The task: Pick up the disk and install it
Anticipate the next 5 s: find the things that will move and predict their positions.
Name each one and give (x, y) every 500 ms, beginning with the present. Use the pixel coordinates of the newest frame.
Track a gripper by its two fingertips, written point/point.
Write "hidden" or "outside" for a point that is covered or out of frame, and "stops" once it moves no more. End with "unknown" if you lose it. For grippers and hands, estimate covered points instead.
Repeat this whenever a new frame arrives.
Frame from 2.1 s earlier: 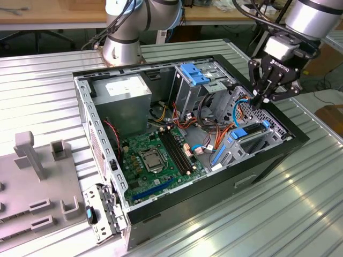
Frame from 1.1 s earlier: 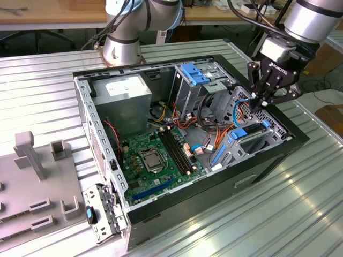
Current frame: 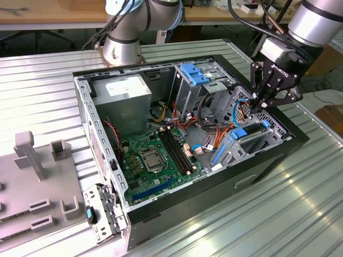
black SATA power connector with colored wires: (252, 111) (254, 114) (255, 116) (256, 118) (256, 120) (257, 122) stops
gripper: (255, 107)/(257, 109) (257, 110)/(259, 112) (259, 113)/(261, 115) (260, 117)/(262, 119) (259, 118)/(261, 120) stops

